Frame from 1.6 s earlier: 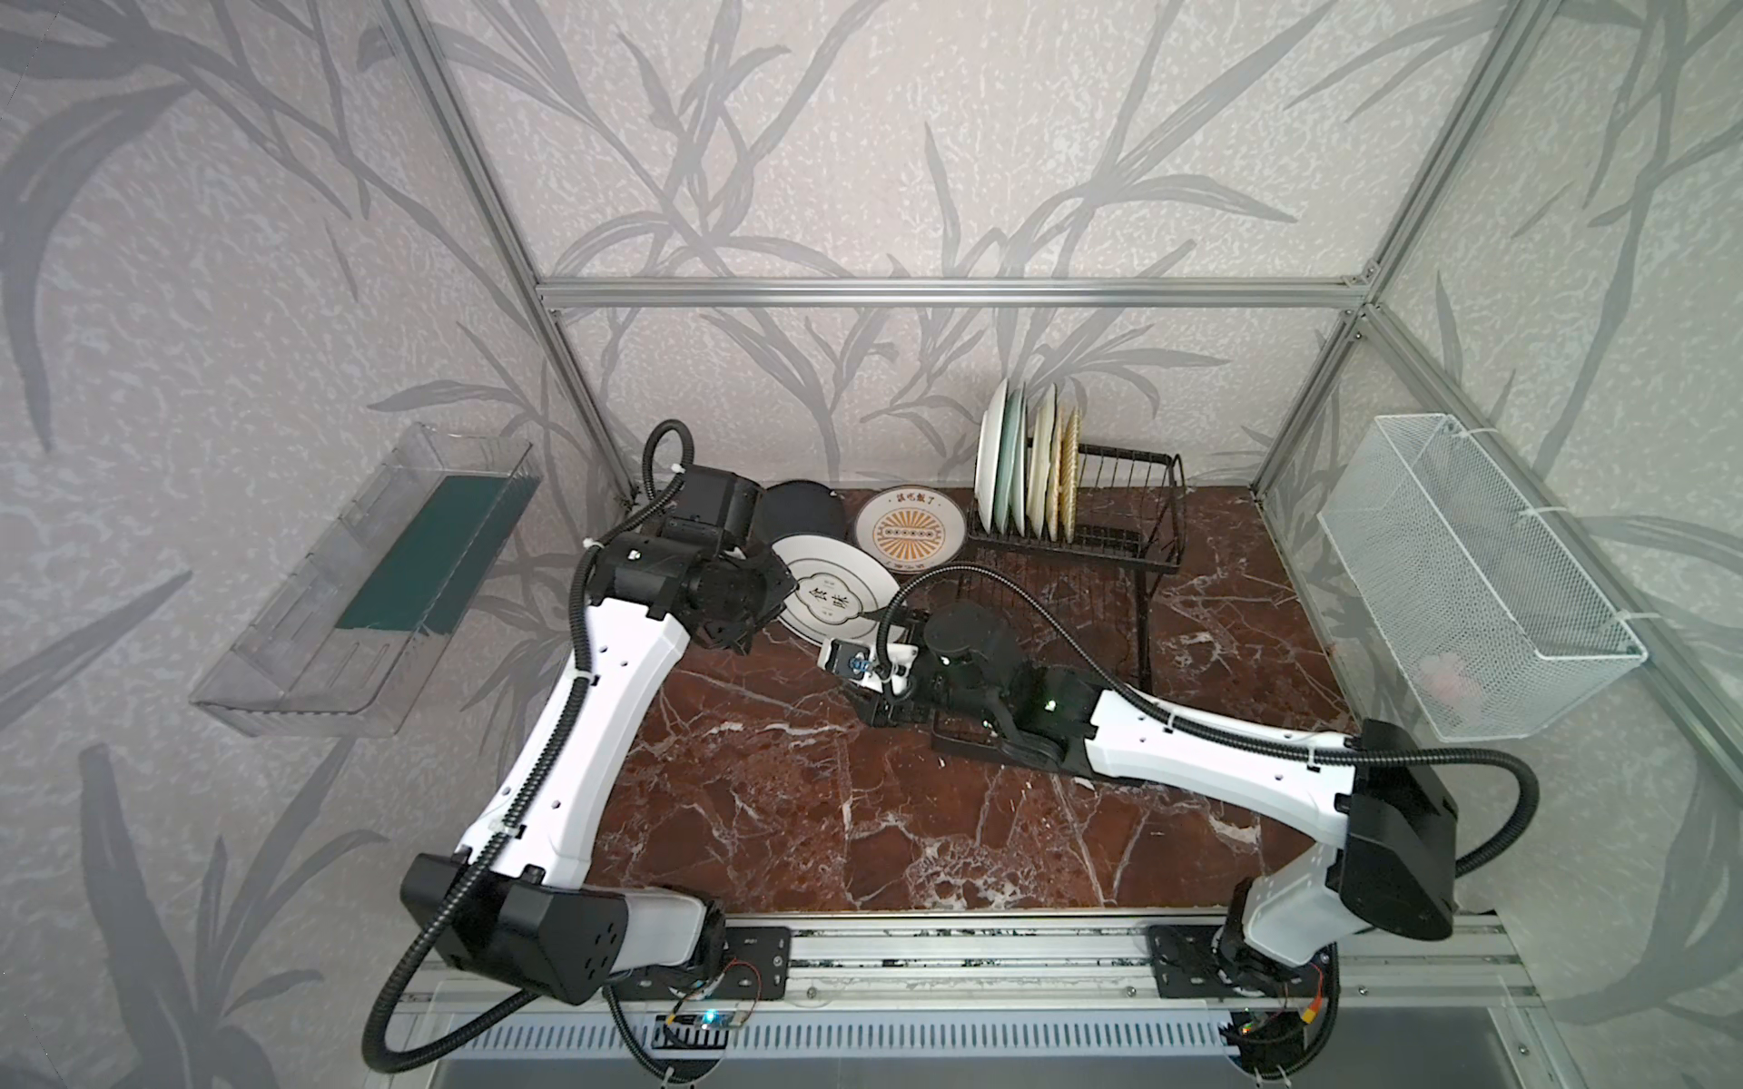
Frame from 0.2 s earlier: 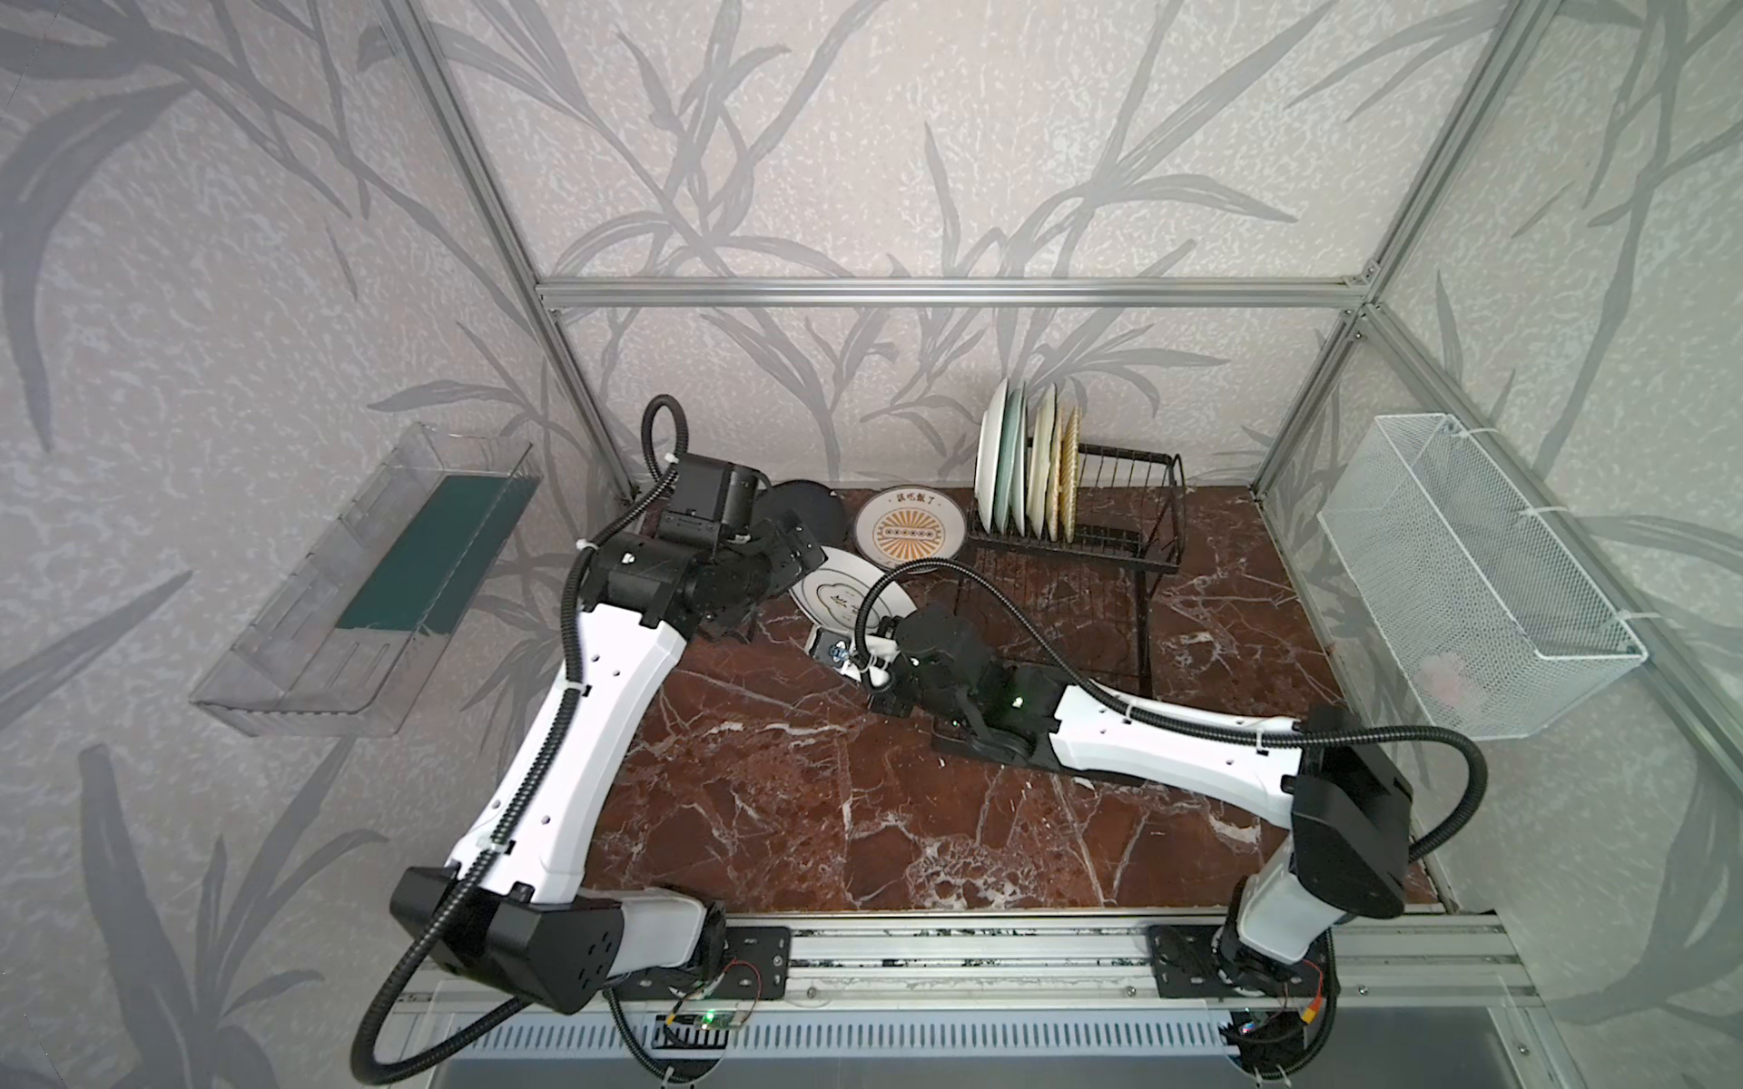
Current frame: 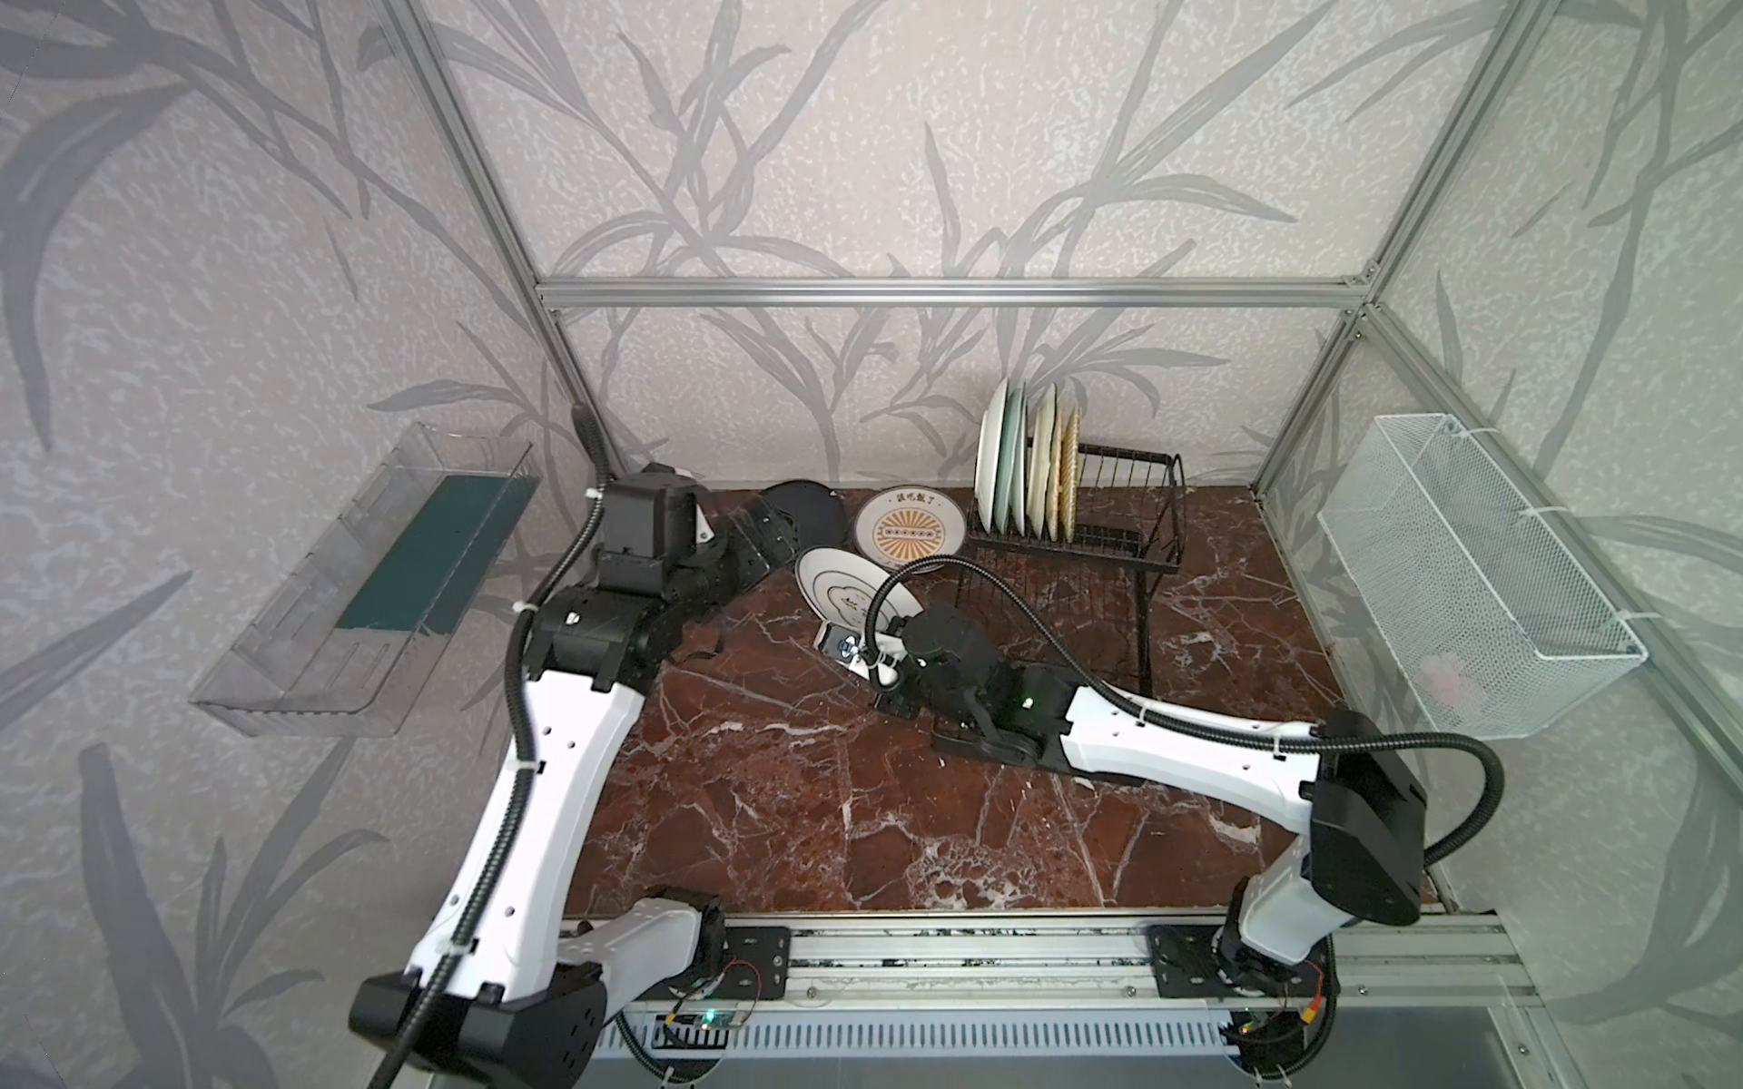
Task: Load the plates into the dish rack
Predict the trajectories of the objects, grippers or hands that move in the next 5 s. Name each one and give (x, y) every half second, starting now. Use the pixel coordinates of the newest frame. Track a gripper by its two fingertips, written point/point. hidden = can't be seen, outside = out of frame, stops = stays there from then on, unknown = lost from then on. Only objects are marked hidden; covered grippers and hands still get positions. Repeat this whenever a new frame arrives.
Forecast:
white plate with black pattern: (858, 594) (938, 471) (1010, 403) (1070, 418) (1105, 433) (1102, 448) (1100, 459) stops
robot's left gripper: (737, 566)/(795, 521) (746, 532)/(794, 513) (759, 542)/(805, 528) (776, 554)/(820, 544) (789, 578)/(833, 573) (792, 573)/(835, 570) (791, 571)/(835, 568) (790, 569)/(834, 566) (786, 582)/(827, 565) (783, 585)/(807, 551) (775, 570)/(791, 542)
robot's right gripper: (855, 644)/(856, 641) (895, 549)/(898, 546) (1065, 384)/(1068, 383) (1148, 376)/(1151, 376) (1100, 417)/(1102, 417) (1097, 426)/(1100, 427) (1094, 443)/(1097, 444) (1085, 448)/(1102, 452) (1086, 435)/(1124, 442) (1104, 500)/(1155, 506) (1070, 573)/(1122, 566)

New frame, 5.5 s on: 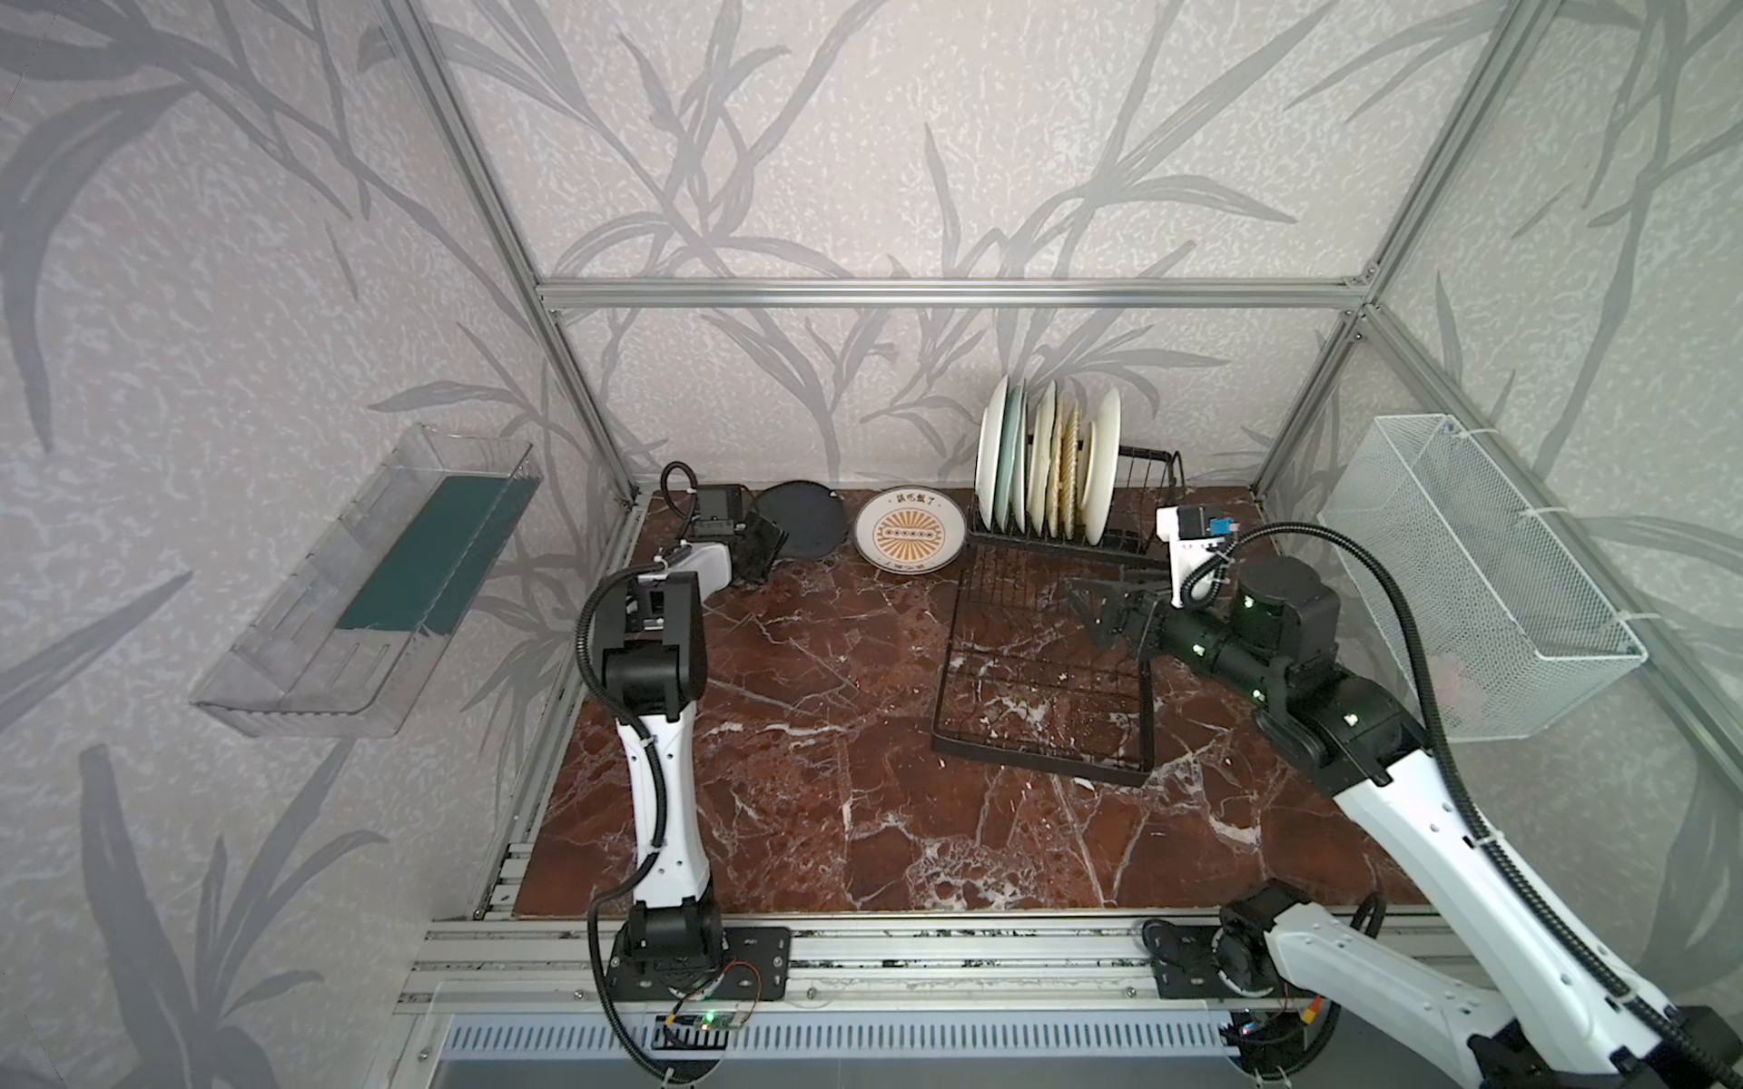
black plate with beige underside: (798, 520) (798, 515) (786, 543) (778, 560) (776, 558) (774, 556) (783, 569) (792, 582) (784, 579) stops
robot's left gripper: (773, 550)/(783, 530) (775, 541)/(776, 537) (764, 562)/(764, 562) (754, 603)/(754, 603) (755, 609)/(755, 608) (748, 597)/(748, 597) (758, 611)/(758, 611) (766, 619)/(766, 619) (765, 616)/(765, 616) (756, 614)/(756, 614) (753, 605)/(753, 605)
robot's right gripper: (1066, 585)/(1119, 576) (1064, 588)/(1117, 579) (1061, 589)/(1113, 580) (1025, 612)/(1074, 595) (967, 654)/(1011, 614) (904, 703)/(936, 632) (846, 692)/(861, 618) (808, 671)/(810, 608) (803, 640)/(802, 599) (798, 618)/(798, 598) (795, 612)/(794, 607)

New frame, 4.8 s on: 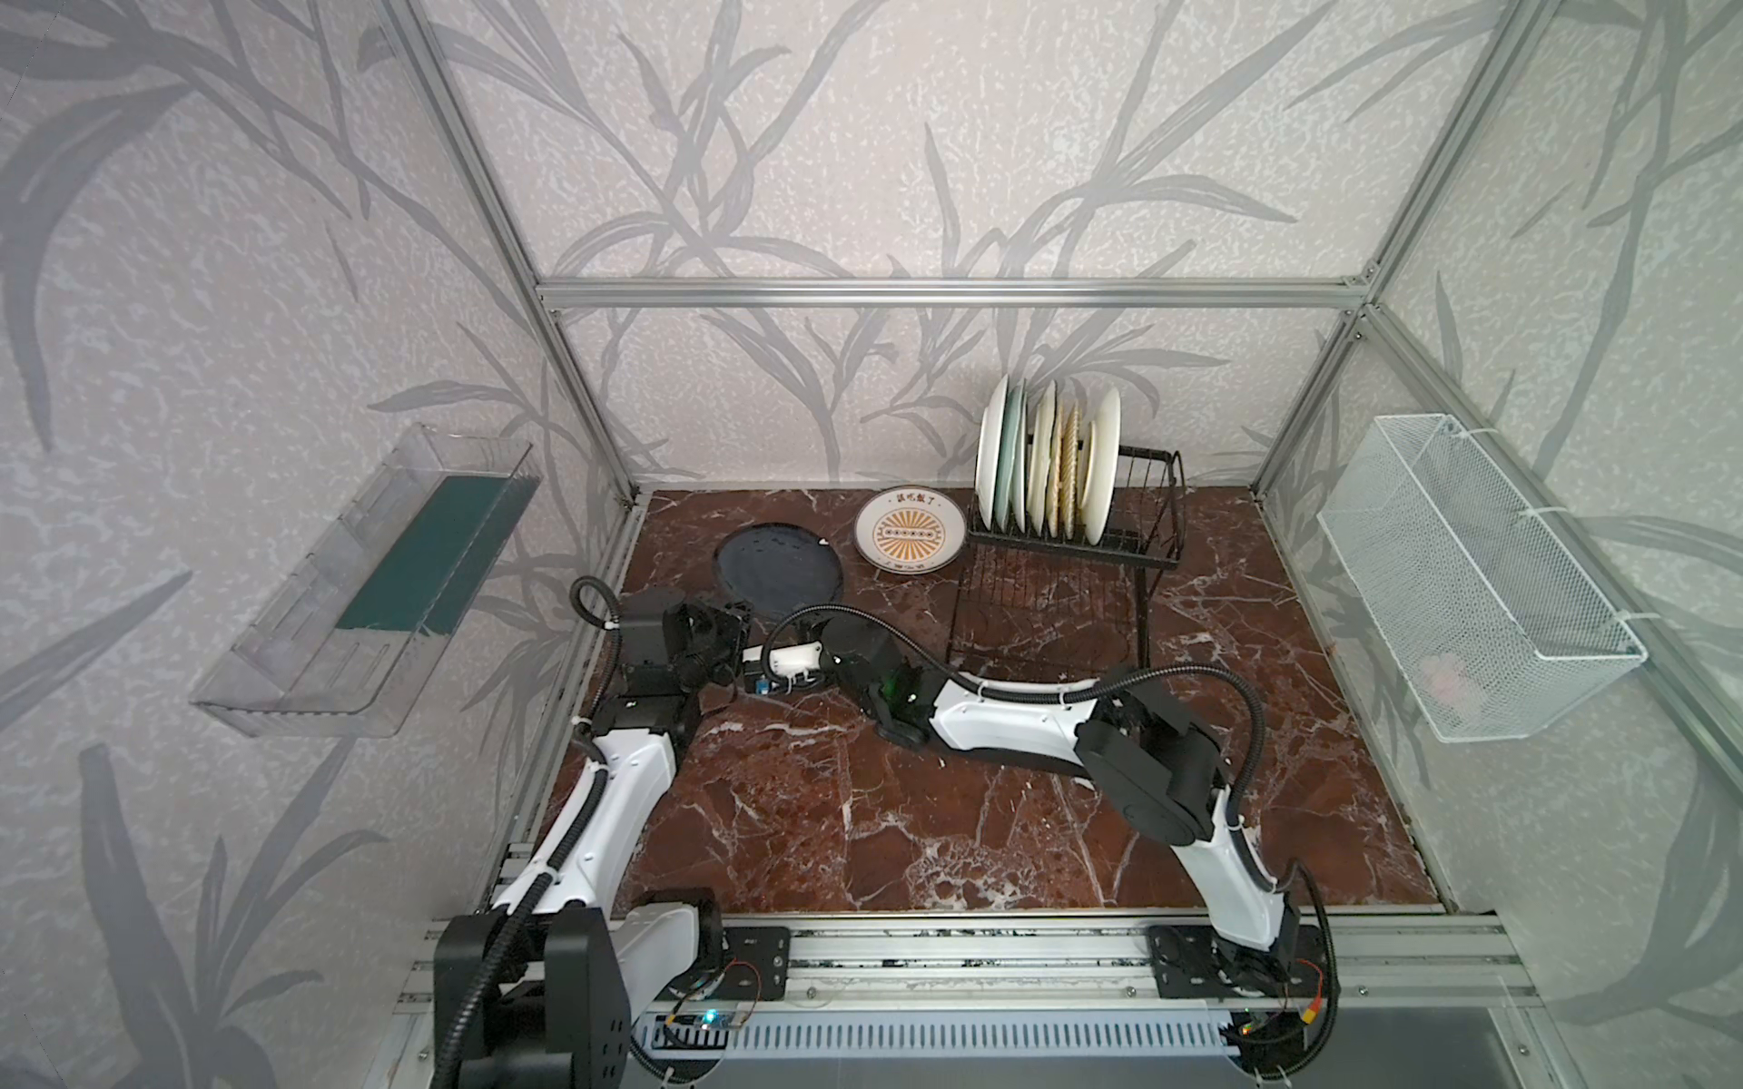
black plate with beige underside: (779, 569) (779, 569) (797, 577) (802, 524) (882, 426) (1115, 381) (1154, 412) (1145, 433) (1140, 444) (1135, 455) (1129, 466)
robot's left gripper: (753, 604)/(753, 604) (751, 605)/(755, 589) (717, 560)/(733, 509) (719, 505)/(747, 481) (743, 481)/(764, 494) (851, 506)/(868, 511) (855, 534)/(887, 537) stops
robot's right gripper: (795, 612)/(795, 608) (798, 608)/(797, 603) (809, 612)/(809, 607) (815, 589)/(817, 583) (882, 475)/(888, 469) (1134, 409)/(1143, 407) (1145, 424)/(1152, 423) (1139, 429)/(1146, 430) (1134, 434)/(1140, 435) (1126, 443)/(1132, 444) (1120, 457)/(1126, 458)

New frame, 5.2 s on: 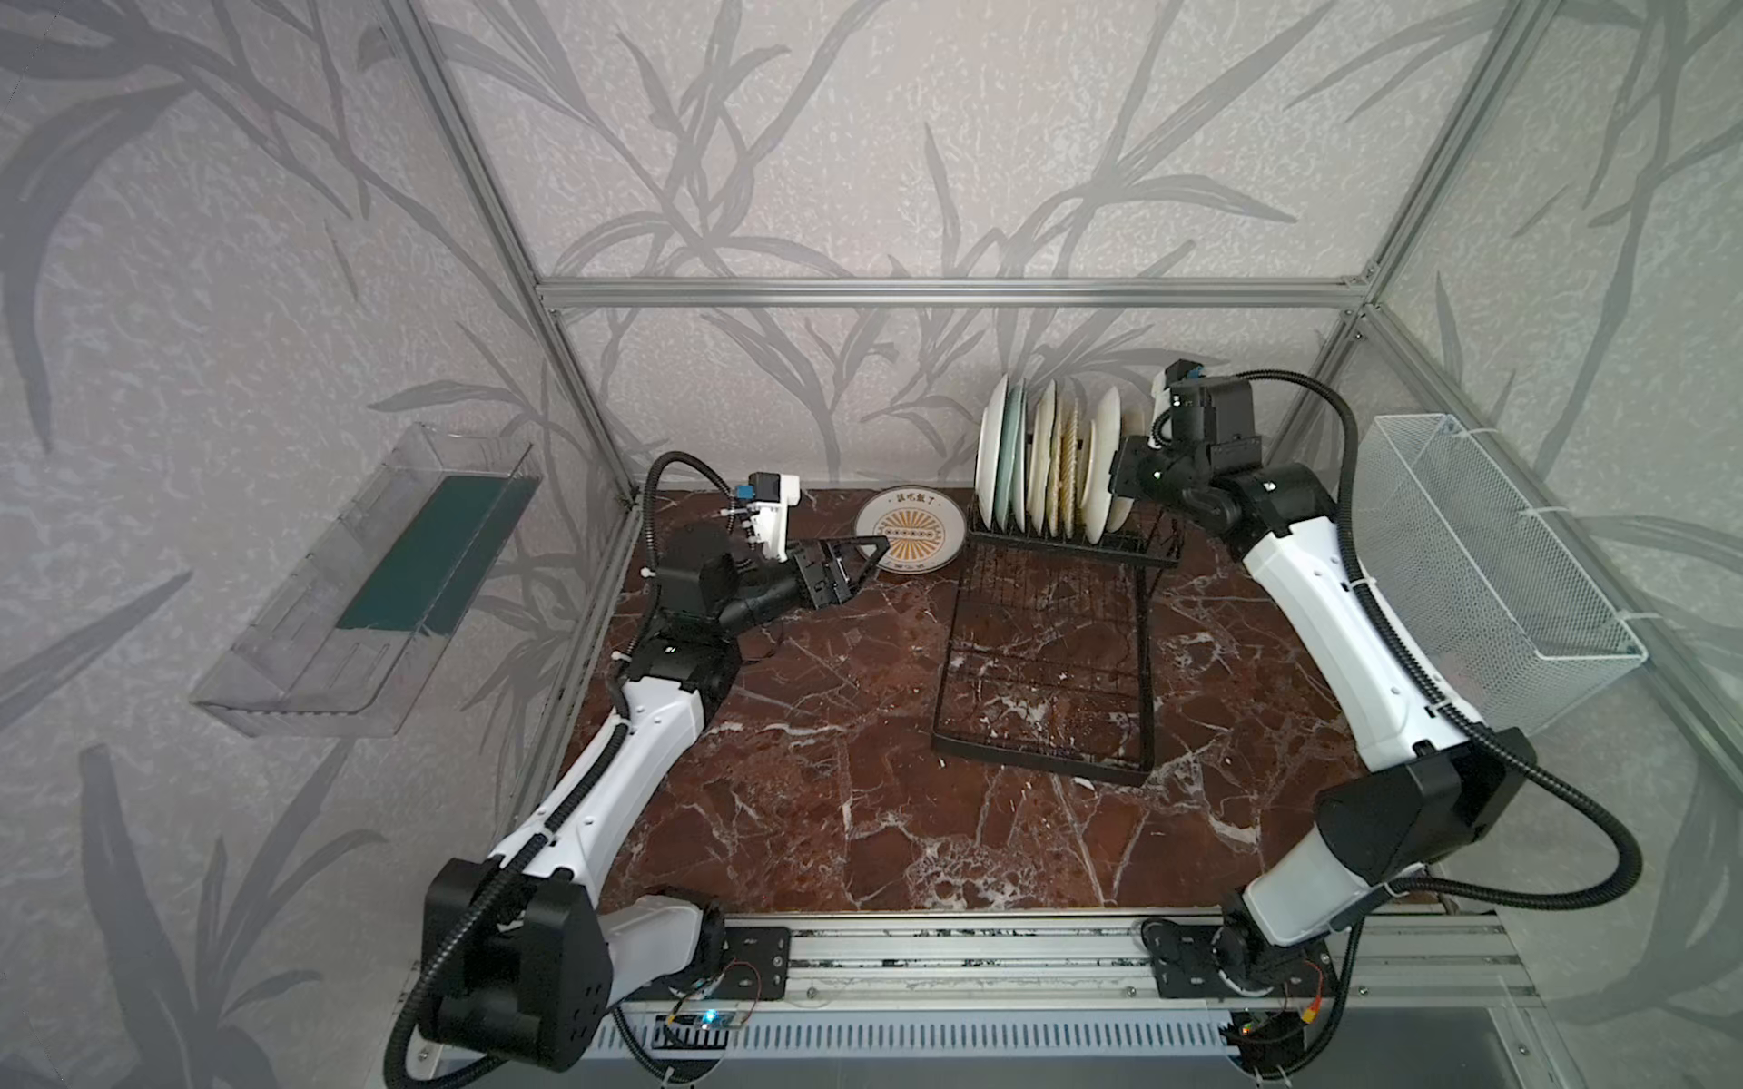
white plate with orange sunburst: (910, 528) (910, 528) (910, 528) (910, 528) (910, 528) (910, 528) (910, 528) (904, 526) (851, 538) (813, 560) (831, 585)
robot's left gripper: (853, 543)/(886, 545) (853, 543)/(886, 546) (853, 543)/(886, 545) (843, 553)/(880, 543) (848, 582)/(875, 550) (864, 579)/(880, 555) (871, 559)/(881, 541) (875, 546)/(875, 544) (794, 580)/(795, 579) (762, 588)/(762, 587) (783, 596)/(784, 595)
robot's right gripper: (1119, 455)/(1125, 457) (1116, 446)/(1129, 449) (1119, 435)/(1140, 439) (1130, 422)/(1193, 429) (1114, 528)/(1173, 522) (1039, 625)/(1093, 603) (1037, 635)/(1092, 613) (1048, 636)/(1105, 613) (1018, 643)/(1074, 605) (929, 683)/(967, 608) (867, 688)/(886, 610)

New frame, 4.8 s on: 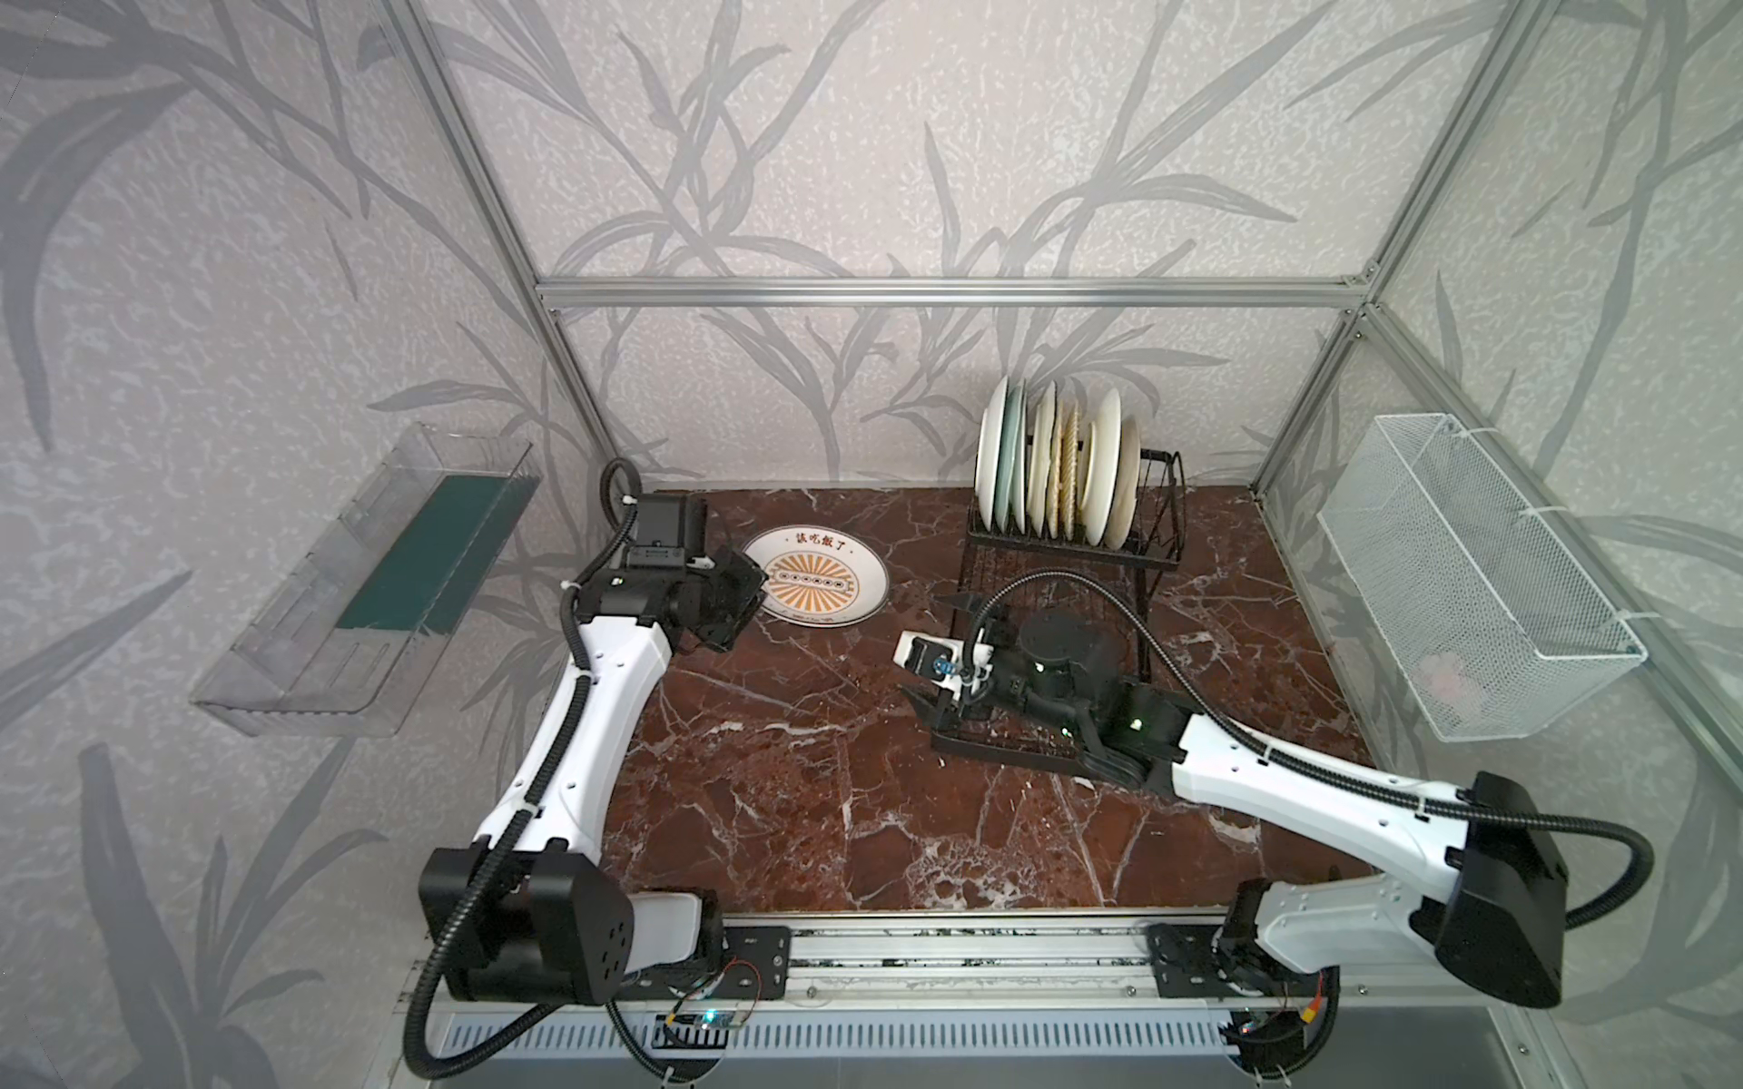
white plate with orange sunburst: (814, 574) (834, 594) (832, 601) (835, 596) (863, 564) (984, 429) (1092, 330) (1148, 374) (1189, 414) (1168, 441) (1166, 452)
robot's left gripper: (766, 593)/(767, 593) (783, 611)/(784, 610) (782, 615)/(782, 615) (778, 613)/(778, 613) (703, 595)/(752, 536) (749, 534)/(794, 522) (842, 529)/(876, 547) (875, 536)/(908, 557) (882, 553)/(915, 577) stops
robot's right gripper: (897, 683)/(924, 603) (849, 678)/(862, 616) (835, 665)/(843, 625) (831, 645)/(831, 641) (857, 621)/(859, 616) (907, 525)/(911, 520) (1095, 349)/(1102, 347) (1216, 374)/(1222, 375) (1158, 413)/(1163, 414) (1144, 431)/(1149, 432) (1145, 443)/(1149, 444)

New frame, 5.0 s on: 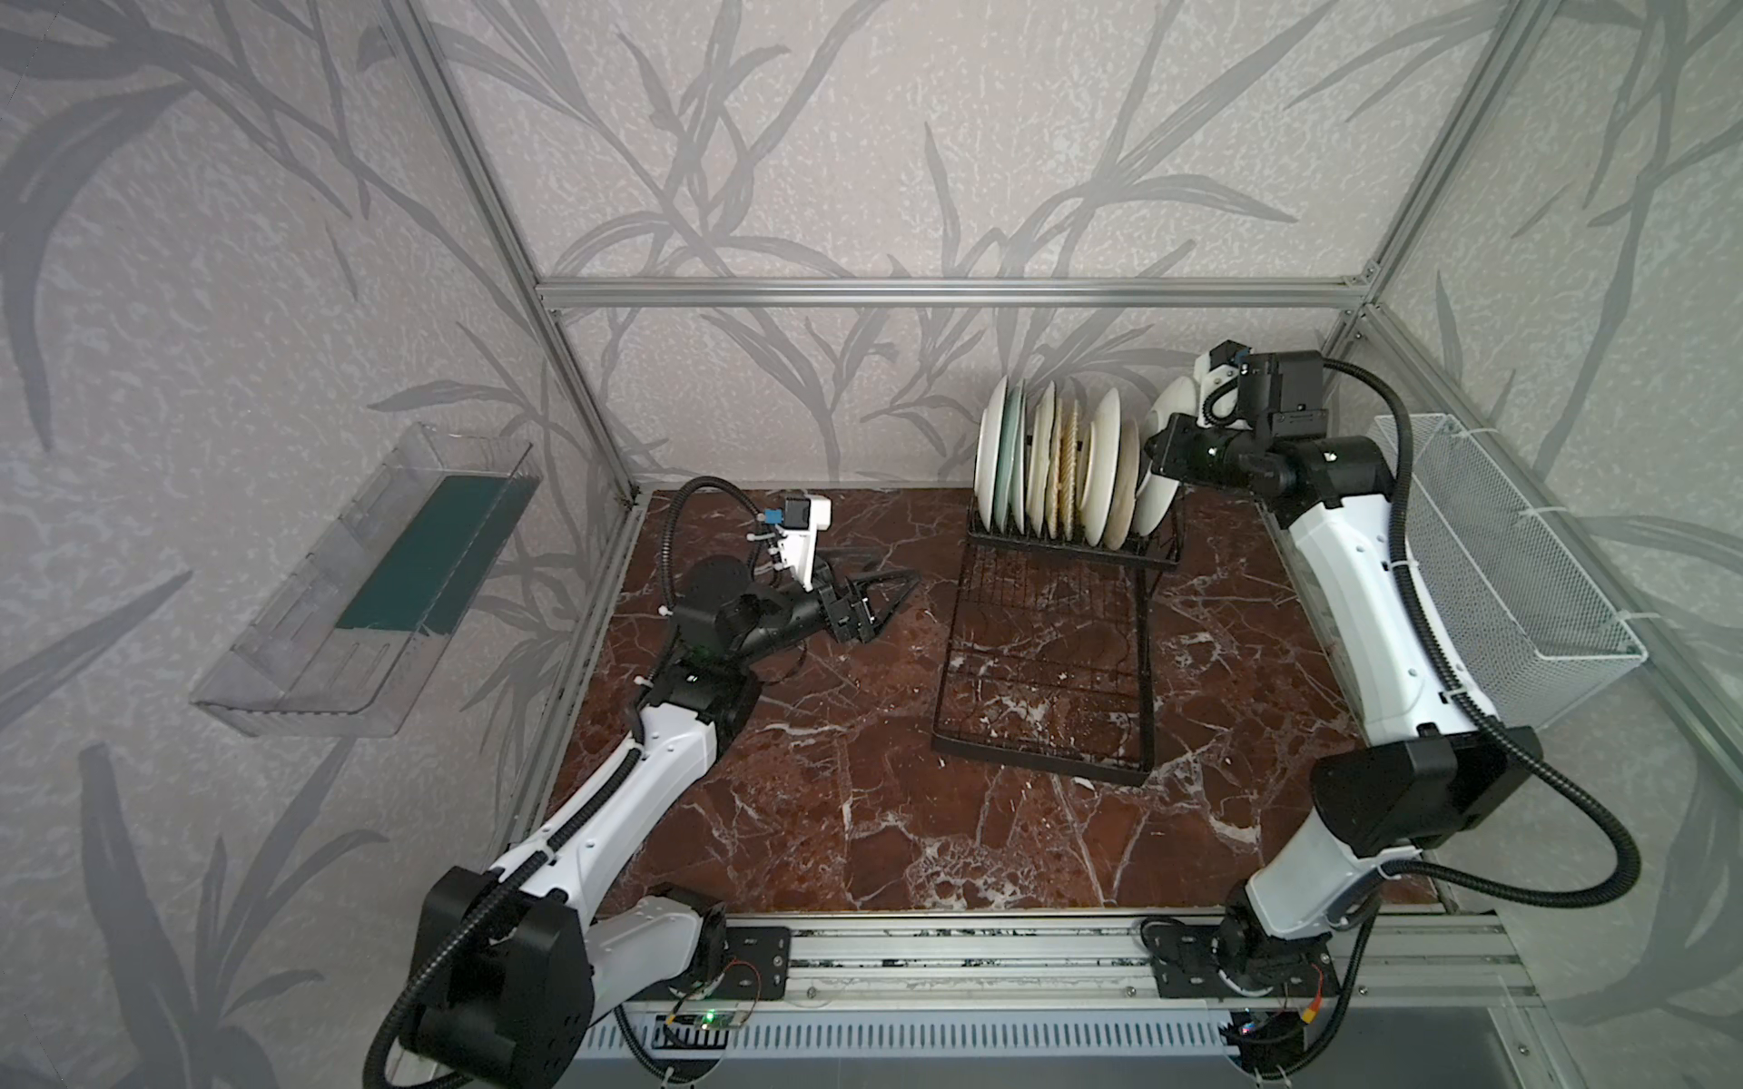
robot's left gripper: (884, 555)/(917, 579) (885, 555)/(918, 578) (885, 555)/(917, 579) (885, 555)/(918, 579) (885, 555)/(918, 579) (886, 555)/(919, 578) (886, 555)/(919, 578) (885, 570)/(922, 579) (928, 622)/(969, 627) (930, 645)/(962, 650) (935, 655)/(953, 656)
robot's right gripper: (1145, 443)/(1149, 444) (1149, 436)/(1153, 438) (1147, 436)/(1151, 437) (1141, 455)/(1145, 456) (1131, 462)/(1136, 462) (1128, 460)/(1148, 463) (1135, 444)/(1162, 448) (1164, 428)/(1216, 436) (1165, 635)/(1208, 651) (1132, 676)/(1166, 691) (1132, 680)/(1151, 687)

